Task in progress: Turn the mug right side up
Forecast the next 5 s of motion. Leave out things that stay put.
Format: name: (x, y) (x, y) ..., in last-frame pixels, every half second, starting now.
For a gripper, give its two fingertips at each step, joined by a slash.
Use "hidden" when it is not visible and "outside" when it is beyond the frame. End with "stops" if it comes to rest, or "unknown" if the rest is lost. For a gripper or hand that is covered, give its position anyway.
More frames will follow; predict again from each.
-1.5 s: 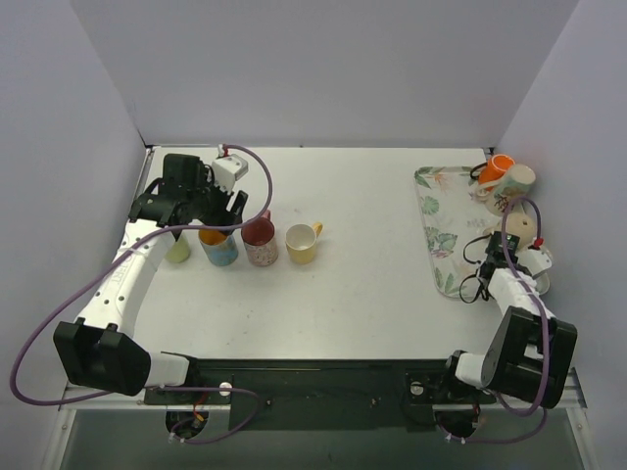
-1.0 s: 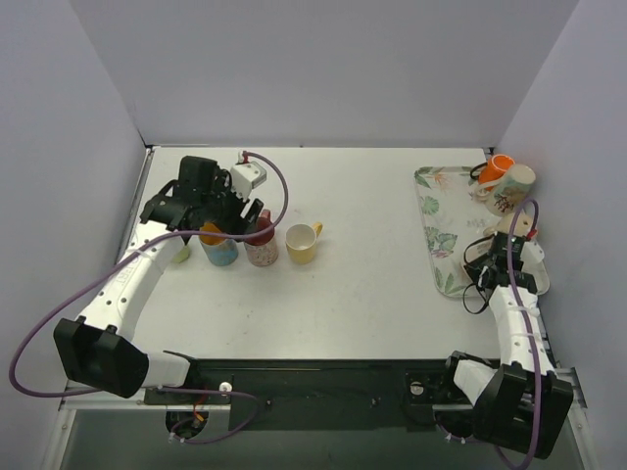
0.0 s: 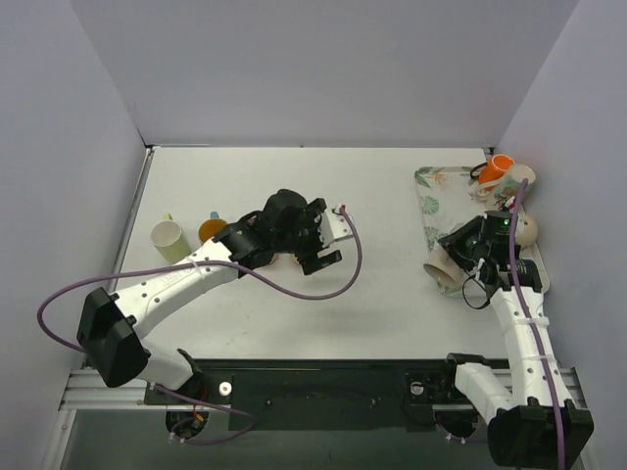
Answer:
cream floral mug: (445, 264) (424, 244) (402, 224) (402, 220) (400, 221) (376, 245) (312, 261) (239, 272) (165, 283) (154, 284) (154, 284)
left gripper: (339, 257)/(322, 202) (361, 265)/(344, 208) (382, 273)/(367, 215) (388, 263)/(369, 211) (390, 245)/(380, 223) (372, 255)/(366, 243) (308, 260)/(302, 252) (231, 260)/(225, 258) (155, 260)/(148, 265) (137, 258)/(124, 253) (182, 197)/(161, 197)
right gripper: (439, 241)/(449, 254) (413, 228)/(423, 242) (388, 215)/(397, 230) (388, 211)/(396, 226) (386, 204)/(394, 219) (379, 208)/(393, 227) (380, 217)/(397, 234) (383, 227)/(402, 240) (386, 237)/(407, 245) (426, 227)/(443, 241) (462, 221)/(476, 234)

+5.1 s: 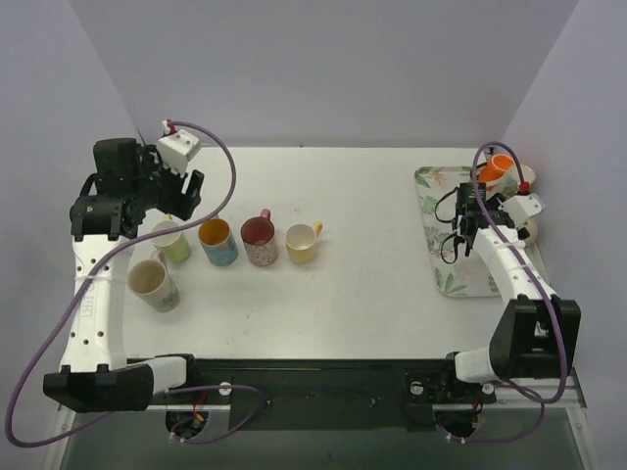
round tan mug: (516, 230) hidden hidden hidden (445, 219) (372, 222) (325, 222) (315, 218) (310, 218) (303, 223) (297, 239)
left gripper: (200, 174)/(176, 177) (214, 170)/(193, 172) (228, 165)/(209, 167) (253, 197)/(238, 187) (284, 238)/(273, 214) (293, 259)/(287, 217) (294, 253)/(284, 210) (294, 239)/(275, 208) (295, 238)/(270, 212) (290, 244)/(273, 215) (279, 246)/(278, 228)
right gripper: (470, 220)/(484, 232) (477, 220)/(487, 234) (483, 219)/(491, 237) (465, 221)/(472, 235) (440, 223)/(447, 232) (373, 230)/(382, 239) (329, 233)/(338, 241) (318, 229)/(327, 239) (314, 229)/(323, 238) (307, 235)/(316, 244) (307, 240)/(320, 252)

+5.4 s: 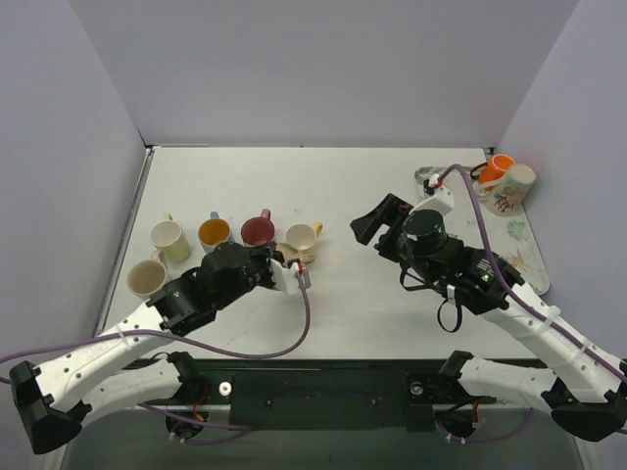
round tan mug: (283, 262) (209, 304) (208, 299) stops
tall cream and teal patterned mug: (509, 189) (509, 189) (509, 189) (509, 189) (509, 189) (508, 188) (505, 195) (490, 205) (427, 199) (346, 197) (311, 199)
left gripper: (281, 258)/(274, 246) (201, 293)/(192, 292) (201, 285)/(192, 285) (213, 273)/(195, 281) (236, 214)/(217, 213) (239, 207)/(220, 208) (243, 208)/(224, 208) (258, 234)/(238, 218) (283, 257)/(268, 223) (296, 261)/(279, 227) (290, 253)/(273, 228)
right gripper: (355, 231)/(377, 249) (380, 239)/(401, 255) (401, 237)/(421, 250) (457, 198)/(471, 209) (474, 183)/(486, 191) (475, 183)/(485, 191) (472, 189)/(482, 198) (456, 194)/(464, 206) (396, 192)/(404, 206) (316, 199)/(327, 214) (281, 200)/(293, 215)

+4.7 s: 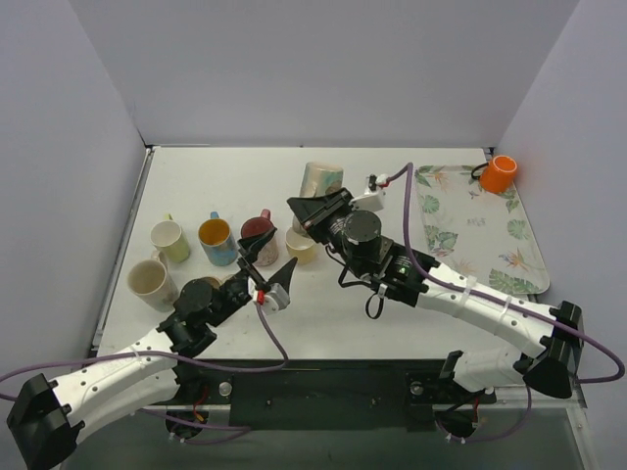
tall cream and teal patterned mug: (317, 196) (306, 201) (296, 211) (288, 249) (262, 308) (251, 301) stops
left gripper: (296, 258)/(276, 229) (284, 249)/(271, 228) (274, 242)/(266, 227) (270, 257)/(262, 247) (253, 298)/(242, 298) (252, 284)/(238, 286) (251, 243)/(229, 249) (225, 183)/(203, 186) (221, 175)/(200, 178) stops
right gripper: (288, 201)/(300, 215) (275, 199)/(287, 215) (270, 198)/(284, 217) (304, 207)/(322, 229) (337, 229)/(356, 244) (381, 218)/(397, 231) (450, 187)/(464, 198) (465, 165)/(480, 174) (470, 169)/(485, 177) (483, 180)/(495, 186) (491, 184)/(500, 190)

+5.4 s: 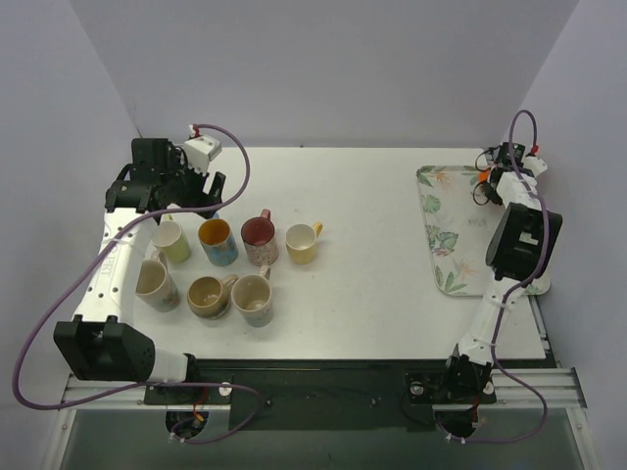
orange mug: (496, 179) (468, 178) (402, 189) (347, 228) (331, 246) (320, 248) (307, 246) (325, 288) (307, 296) stops
left gripper: (222, 174)/(201, 177) (258, 208)/(237, 190) (291, 255)/(272, 200) (305, 260)/(291, 229) (301, 262)/(279, 237) (306, 266)/(290, 238) (297, 257)/(292, 234) (316, 287)/(308, 278) (310, 286)/(300, 281) (310, 290)/(300, 286) (282, 217)/(262, 210)
right gripper: (487, 186)/(496, 194) (461, 192)/(469, 200) (404, 205)/(412, 211) (353, 235)/(359, 243) (331, 244)/(338, 256) (319, 245)/(327, 258) (315, 243)/(323, 257) (397, 238)/(415, 256) (407, 247)/(423, 260) (411, 247)/(428, 260) (422, 253)/(447, 266)

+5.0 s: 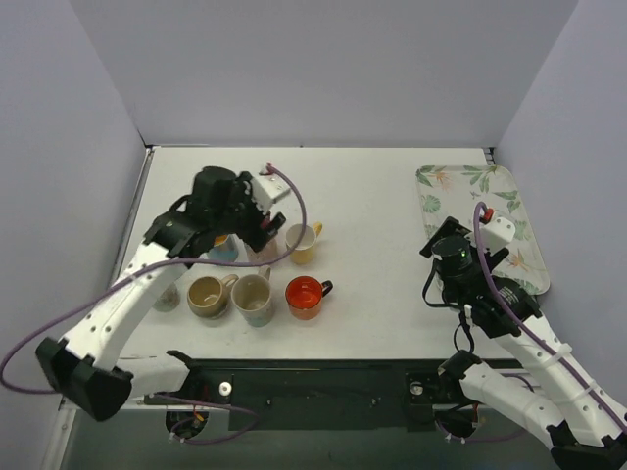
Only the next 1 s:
left gripper: (282, 216)/(262, 210) (216, 221)/(158, 212) (210, 244)/(151, 245)
right gripper: (422, 253)/(447, 266) (430, 240)/(490, 259) (435, 252)/(503, 267)

